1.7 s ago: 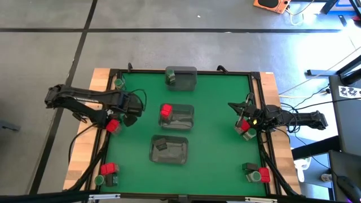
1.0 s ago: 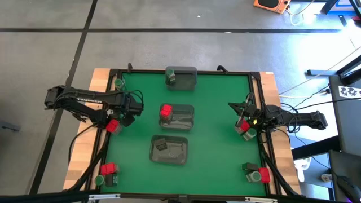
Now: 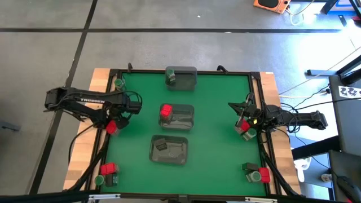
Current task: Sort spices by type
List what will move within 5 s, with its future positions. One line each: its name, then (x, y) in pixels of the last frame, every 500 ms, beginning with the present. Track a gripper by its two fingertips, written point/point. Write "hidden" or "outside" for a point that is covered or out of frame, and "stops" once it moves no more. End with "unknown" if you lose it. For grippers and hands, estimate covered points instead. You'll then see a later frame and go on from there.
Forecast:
black-lidded spice jar: hidden hidden hidden hidden hidden (158, 116) (167, 124) hidden hidden hidden hidden
robot's left gripper: (112, 109)/(118, 120) (115, 109)/(119, 117) (119, 108)/(122, 113) (123, 108)/(125, 112) (138, 104)/(141, 107) (154, 111)/(156, 115) (165, 120)/(166, 124) (169, 141)/(170, 147) (162, 150)/(163, 155) (161, 145)/(161, 150) (161, 142)/(162, 152)

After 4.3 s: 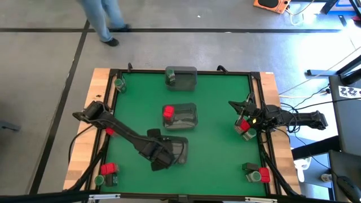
robot's left gripper: (160, 146)/(161, 151) (161, 143)/(162, 151) (158, 140)/(159, 151) (146, 124)/(151, 134) (125, 118)/(134, 125) (113, 125)/(123, 131) (111, 127)/(120, 132) (115, 128)/(124, 133) (123, 130)/(132, 136) (121, 130)/(130, 136) (127, 134)/(134, 140)

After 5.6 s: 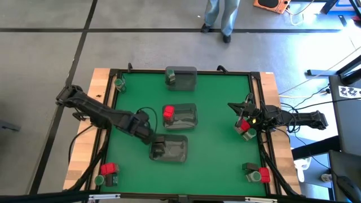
red-lidded spice jar: hidden (163, 115) hidden hidden hidden (177, 119) hidden hidden hidden hidden hidden
robot's left gripper: (140, 126)/(145, 131) (169, 111)/(174, 116) (181, 110)/(186, 115) (179, 112)/(184, 117) (177, 113)/(184, 118) (183, 107)/(189, 115) (186, 109)/(190, 119) (180, 106)/(184, 114) (172, 106)/(178, 113) (177, 112)/(180, 122) (181, 124)/(184, 135)

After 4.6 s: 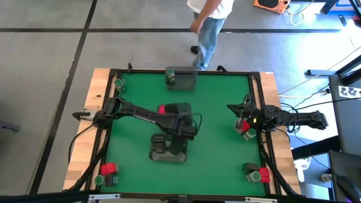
red-lidded spice jar: (242, 126) (242, 126) (242, 126) (242, 126) (242, 126) (242, 126) (235, 126) (219, 128) (211, 135) stops
robot's left gripper: (176, 115)/(178, 125) (183, 124)/(185, 135) (183, 123)/(185, 134) (183, 123)/(185, 134) (182, 123)/(185, 134) (182, 123)/(185, 134) (182, 123)/(185, 134) (182, 123)/(185, 134) (182, 121)/(185, 132) (182, 121)/(185, 132) (188, 122)/(191, 133)
robot's right gripper: (228, 106)/(228, 106) (230, 102)/(230, 102) (231, 107)/(231, 107) (239, 124)/(244, 115) (239, 126)/(247, 116) (237, 128)/(243, 119) (233, 127)/(236, 121) (217, 128)/(218, 120) (212, 136)/(208, 128) (208, 141)/(202, 131) (226, 142)/(221, 131)

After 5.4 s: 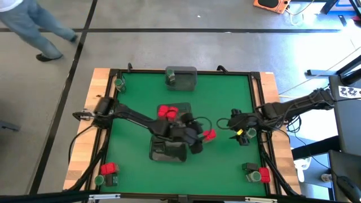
red-lidded spice jar: (209, 135) (209, 135) (209, 135) (202, 126) (192, 118) (180, 111) stops
robot's left gripper: (203, 125)/(207, 136) (209, 128)/(212, 138) (208, 131)/(211, 139) (204, 125)/(208, 133) (177, 109)/(184, 114) (178, 110)/(185, 114) (176, 109)/(184, 113) (176, 109)/(185, 113) (179, 110)/(187, 117) (158, 120)/(167, 128) (137, 139)/(146, 147)

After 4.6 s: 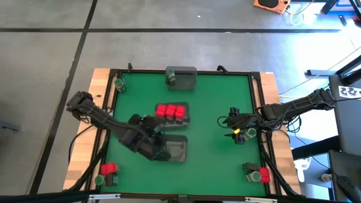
robot's left gripper: (152, 122)/(161, 130) (135, 143)/(142, 152) (125, 152)/(129, 164) (115, 160)/(119, 172) (111, 162)/(115, 173) (109, 158)/(112, 169) (108, 161)/(111, 169) (116, 156)/(120, 164) (142, 130)/(146, 138) (162, 111)/(164, 119) (165, 113)/(165, 121)

